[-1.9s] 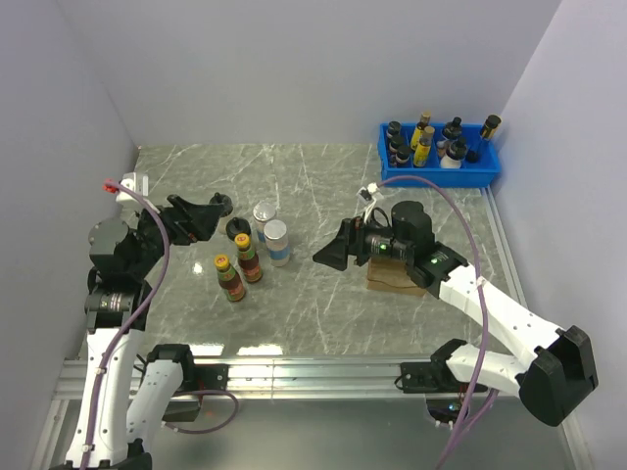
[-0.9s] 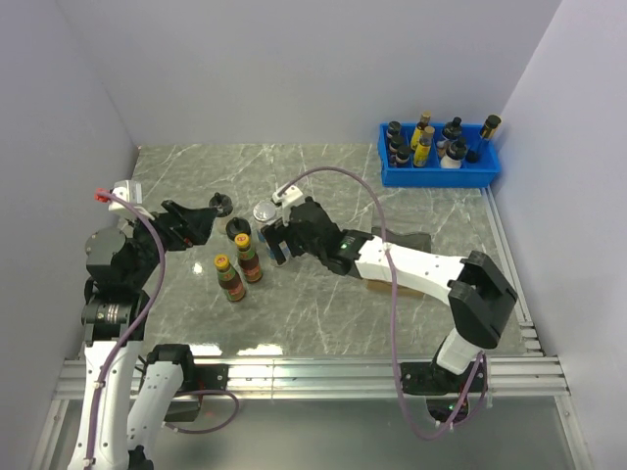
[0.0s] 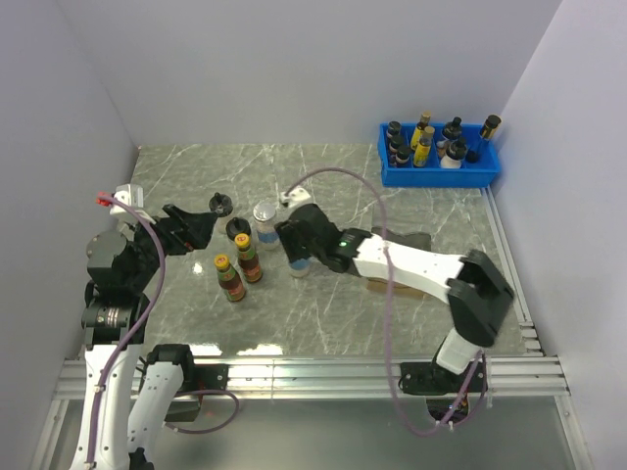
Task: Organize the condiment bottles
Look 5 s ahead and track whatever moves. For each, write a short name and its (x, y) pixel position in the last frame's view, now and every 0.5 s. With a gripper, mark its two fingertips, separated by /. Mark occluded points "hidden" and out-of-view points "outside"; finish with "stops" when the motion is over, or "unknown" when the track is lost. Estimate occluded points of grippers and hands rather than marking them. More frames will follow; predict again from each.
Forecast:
blue-label jar with silver lid: (298, 254) (375, 208) (390, 206) (388, 206) (373, 206) stops
blue-label jar with silver lid: (266, 225) (266, 225) (266, 225) (266, 225) (266, 225) (266, 225) (266, 225) (266, 225) (266, 225) (267, 224) (317, 215)
robot's right gripper: (288, 246)/(308, 235) (374, 195)/(398, 198) (394, 191)/(417, 196) (384, 194)/(406, 198) (363, 196)/(385, 197) (365, 190)/(395, 192) (342, 172)/(376, 167) (274, 237)/(296, 217) (258, 230)/(279, 210) (255, 215)/(271, 203) (293, 218)/(312, 208)

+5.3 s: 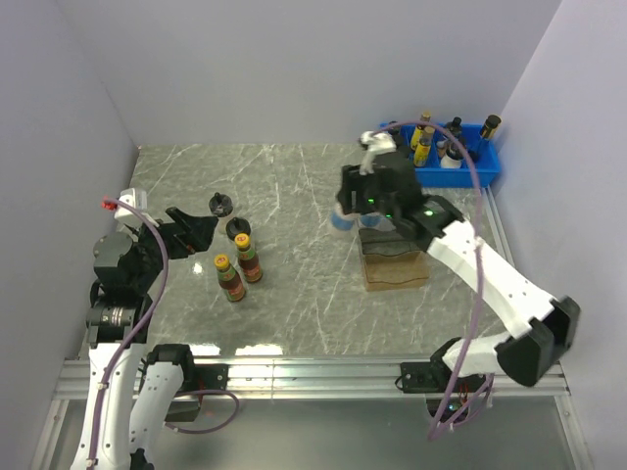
blue-label jar with silver lid: (345, 210) (418, 212) (422, 209) (414, 207) (407, 205) (404, 206) stops
robot's left gripper: (185, 222)/(215, 217) (188, 219)/(217, 213) (188, 221)/(217, 215) (188, 222)/(216, 216) (188, 222)/(216, 216) (187, 222)/(216, 216) (187, 222)/(216, 216) (182, 222)/(211, 214) (168, 228)/(198, 214) stops
robot's right gripper: (340, 196)/(362, 191) (428, 191)/(451, 198) (406, 178)/(427, 184) (405, 181)/(426, 187) (404, 183)/(425, 188) (398, 182)/(423, 188) (404, 158)/(432, 165) (279, 228)/(302, 213) (239, 254)/(259, 235) (232, 247)/(249, 233) (236, 242)/(247, 234)

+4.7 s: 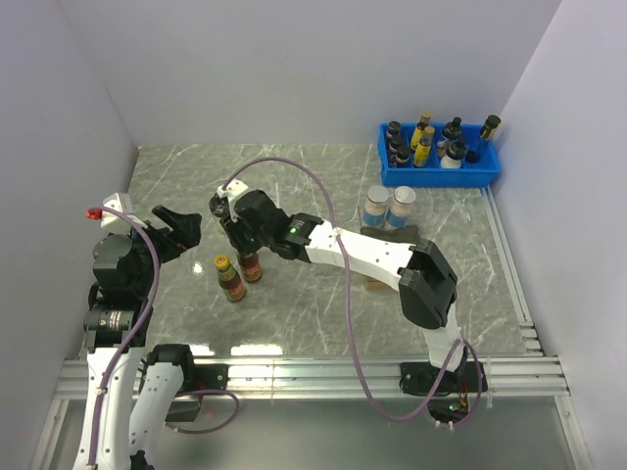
yellow-capped sauce bottle: (249, 259) (261, 261) (327, 223) (373, 225) (414, 228) (412, 228) stops
yellow-capped sauce bottle: (229, 279) (229, 279) (229, 279) (229, 279) (229, 279) (229, 279) (229, 279) (229, 279) (229, 279) (229, 279) (246, 275)
robot's left gripper: (167, 228)/(197, 215) (167, 228)/(197, 214) (170, 227)/(199, 213) (176, 228)/(204, 213) (177, 227)/(205, 213) (178, 228)/(205, 214) (178, 229)/(206, 215) (173, 230)/(201, 215) (149, 241)/(176, 218) (145, 246)/(172, 221) (145, 246)/(172, 221)
robot's right gripper: (233, 244)/(243, 235) (249, 244)/(260, 236) (322, 200)/(336, 197) (390, 193)/(405, 194) (416, 203)/(429, 206) (411, 206)/(424, 209) (398, 201)/(426, 206) (335, 196)/(365, 189) (225, 279)/(244, 255) (205, 271)/(226, 248) (215, 268)/(225, 258)

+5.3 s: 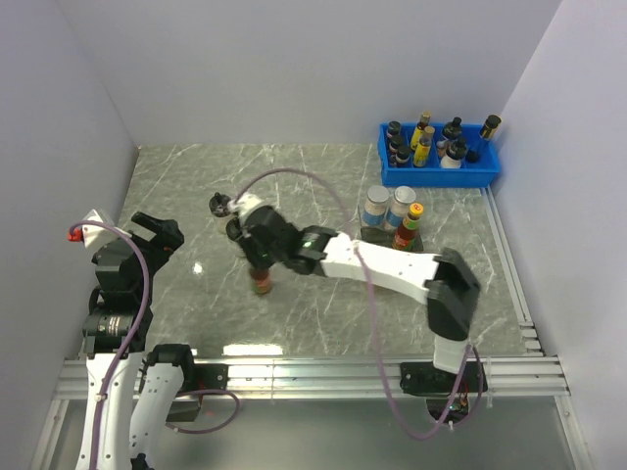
yellow-capped sauce bottle: (259, 271) (344, 209) (375, 220) (379, 227) stops
black-lidded shaker jar: (241, 237) (241, 237) (241, 237) (241, 237) (241, 237) (241, 237) (241, 237) (241, 237) (242, 237) (260, 243) (323, 256)
robot's right gripper: (249, 256)/(259, 247) (343, 191)/(358, 189) (382, 204)/(396, 204) (376, 208)/(390, 208) (373, 212)/(387, 212) (363, 198)/(396, 199) (293, 210)/(323, 197) (232, 247)/(256, 227) (220, 233)/(245, 216) (237, 233)/(256, 222) (307, 233)/(331, 225)

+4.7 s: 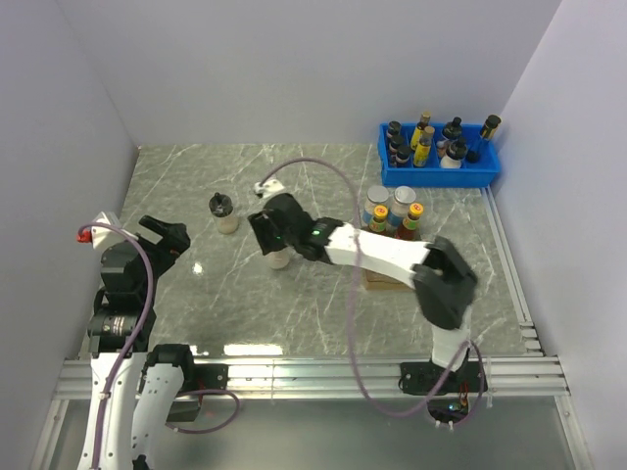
black-lidded shaker jar: (275, 249) (364, 261) (406, 264) (410, 264) (408, 266) (408, 266) (408, 266) hidden hidden (408, 266) hidden
black-lidded shaker jar: (223, 213) (223, 213) (223, 213) (223, 213) (223, 213) (223, 213) (223, 213) (223, 213) (223, 213) (228, 213) (258, 210)
robot's left gripper: (156, 248)/(181, 225) (160, 242)/(186, 219) (164, 239)/(189, 216) (166, 241)/(190, 219) (168, 243)/(192, 220) (168, 243)/(192, 220) (187, 217)/(216, 202) (199, 208)/(232, 205) (207, 205)/(239, 206) (218, 202)/(237, 204) (241, 202)/(263, 206)
robot's right gripper: (260, 239)/(280, 228) (356, 244)/(381, 242) (401, 243)/(425, 250) (406, 247)/(429, 255) (401, 246)/(431, 257) (387, 221)/(420, 228) (316, 238)/(347, 229) (316, 249)/(345, 237) (316, 250)/(345, 238) (319, 253)/(348, 240) (330, 267)/(358, 256)

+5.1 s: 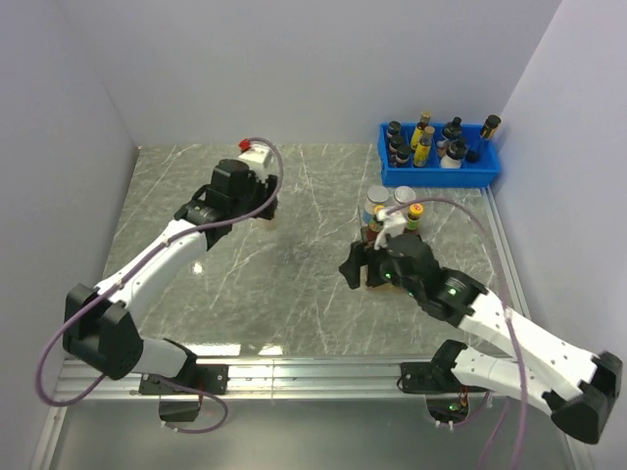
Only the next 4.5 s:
black-lidded shaker jar: (265, 210) (339, 243) (374, 255) (384, 264) stops
robot's left gripper: (255, 197)/(276, 203) (332, 224)/(349, 237) (371, 233)/(386, 248) (378, 239)/(394, 255) (377, 248)/(393, 264) (376, 249)/(392, 265) (368, 223)/(396, 241) (320, 216)/(355, 226) (250, 217)/(288, 224) (226, 223)/(260, 232)
robot's right gripper: (341, 266)/(367, 258) (419, 238)/(419, 238) (426, 240)/(426, 240) (430, 242)/(430, 242) (430, 242)/(430, 242) (417, 237)/(438, 248) (412, 235)/(444, 250) (402, 234)/(434, 247) (372, 244)/(400, 248) (396, 243)/(420, 250)

